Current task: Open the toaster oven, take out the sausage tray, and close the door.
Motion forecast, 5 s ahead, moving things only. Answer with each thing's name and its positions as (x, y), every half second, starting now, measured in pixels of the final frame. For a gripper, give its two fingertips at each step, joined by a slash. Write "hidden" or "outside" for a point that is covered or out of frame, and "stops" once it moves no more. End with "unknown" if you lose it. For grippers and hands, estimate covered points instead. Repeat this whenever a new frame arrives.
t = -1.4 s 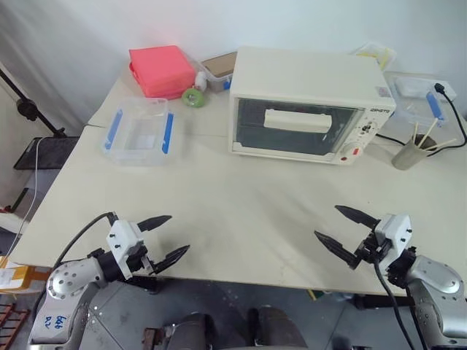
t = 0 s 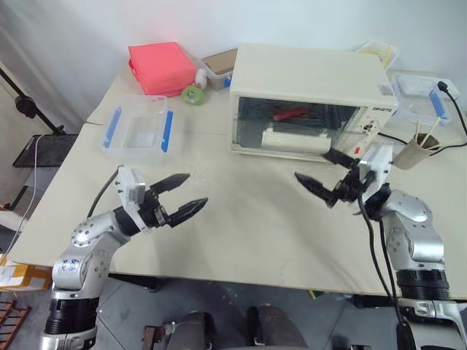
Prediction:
glass toaster oven door: (295, 137) (294, 158) (299, 171) (287, 178) (282, 181) (280, 180) (276, 179) stops
metal baking tray: (287, 114) (287, 114) (297, 116) (290, 115) (286, 114) (284, 114) (282, 113) (280, 113) (280, 117) (278, 141) (269, 152)
red sausage: (290, 114) (292, 113) (302, 114) (294, 114) (290, 114) (289, 113) (286, 112) (285, 111) (286, 120) (283, 149) (276, 163)
left gripper: (190, 175)/(208, 198) (226, 136)/(229, 143) (258, 147)/(257, 150) (255, 174)/(255, 177) (246, 182)/(246, 185) (219, 166)/(231, 186) (216, 149)/(234, 177) (230, 117)/(249, 143) (230, 105)/(250, 127) (228, 110)/(246, 130) (228, 129)/(238, 143)
right gripper: (317, 152)/(294, 173) (314, 171)/(290, 201) (326, 192)/(303, 220) (394, 215)/(360, 235) (367, 151)/(331, 176) (315, 121)/(302, 131) (289, 114)/(286, 118) (283, 116)/(282, 120) (284, 128)/(283, 131) (282, 160)/(282, 163) (275, 171)/(276, 175)

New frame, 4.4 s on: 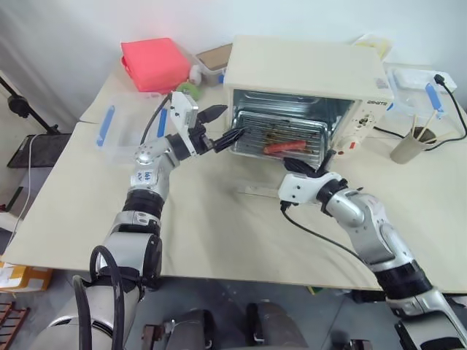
glass toaster oven door: (275, 176) (277, 177) (278, 177) (279, 178) (279, 179) (281, 179) (283, 178) (294, 147) (302, 128) (309, 130) (302, 128)
metal baking tray: (279, 139) (271, 149) (262, 160) (255, 170) (247, 174) (201, 176) (171, 177) (176, 178) (231, 194) (278, 215) (280, 221)
red sausage: (285, 147) (278, 160) (271, 173) (265, 184) (258, 187) (212, 179) (182, 173) (188, 175) (240, 195) (285, 217) (294, 227)
left gripper: (228, 106)/(247, 128) (228, 125)/(240, 141) (229, 144)/(232, 154) (227, 163)/(223, 168) (218, 174)/(217, 178) (176, 183)/(175, 187) (148, 188)/(148, 192) (153, 188)/(153, 193) (204, 197)/(202, 202) (252, 204)/(249, 209) (253, 202)/(248, 207)
right gripper: (283, 157)/(283, 161) (276, 169)/(277, 173) (270, 180)/(271, 185) (263, 190)/(266, 195) (285, 183)/(279, 201) (324, 199)/(322, 208) (329, 202)/(329, 205) (340, 163)/(338, 167) (354, 181)/(344, 202) (376, 224)/(356, 256) (396, 235)/(374, 265)

